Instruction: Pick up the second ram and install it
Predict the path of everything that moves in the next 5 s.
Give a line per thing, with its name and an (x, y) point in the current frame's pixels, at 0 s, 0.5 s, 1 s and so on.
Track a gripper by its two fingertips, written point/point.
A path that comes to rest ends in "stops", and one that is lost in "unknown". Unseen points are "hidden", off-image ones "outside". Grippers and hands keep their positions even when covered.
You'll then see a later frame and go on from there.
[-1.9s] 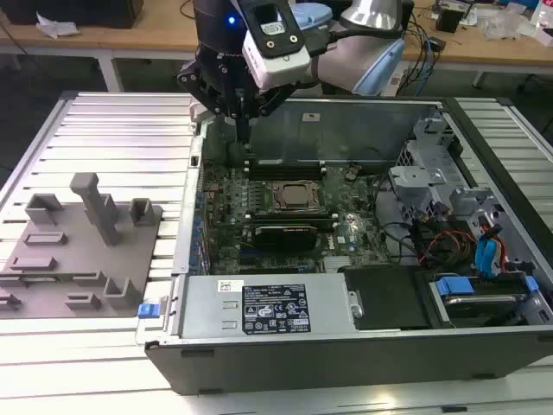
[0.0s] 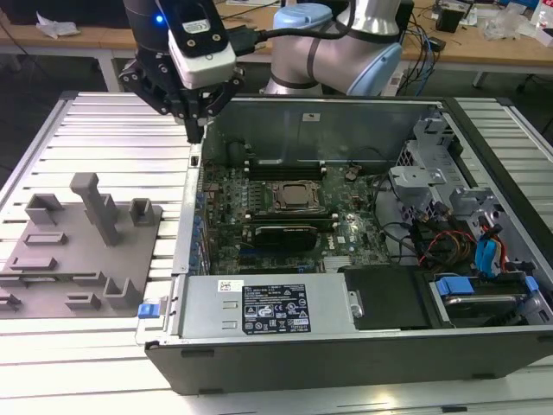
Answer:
black robot gripper: (192, 142)/(199, 142) (180, 142)/(187, 142) (168, 142)/(175, 142) (157, 143)/(164, 143) (144, 144)/(151, 143) (134, 144)/(141, 143) (124, 144)/(131, 143) (113, 144)/(121, 143) (105, 144)/(112, 144) (97, 145)/(104, 144) (85, 145)/(92, 144)

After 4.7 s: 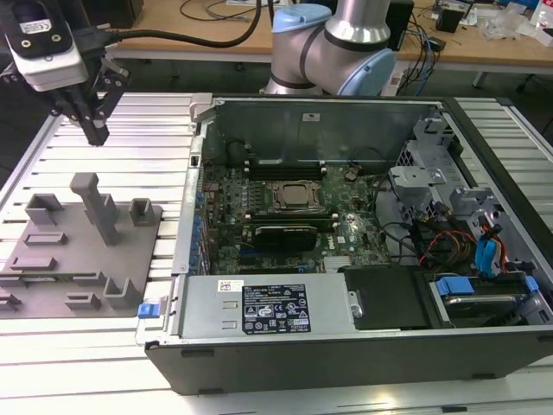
black robot gripper: (93, 145)/(100, 144) (79, 145)/(86, 144) (65, 145)/(73, 145) (54, 146)/(62, 145) (43, 146)/(50, 145) (31, 147)/(39, 146) (15, 148)/(22, 147) (5, 150)/(13, 149) outside outside outside

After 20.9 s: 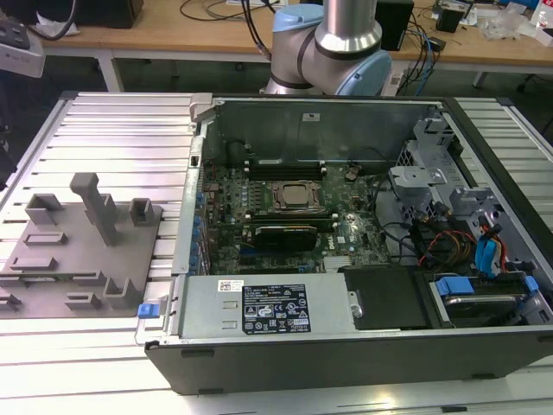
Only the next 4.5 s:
black robot gripper: (2, 188)/(14, 170) (4, 190)/(16, 172) (5, 192)/(17, 174) (6, 195)/(18, 176) (8, 198)/(20, 179) (9, 200)/(22, 181) (11, 202)/(23, 183) (12, 203)/(24, 184) stops

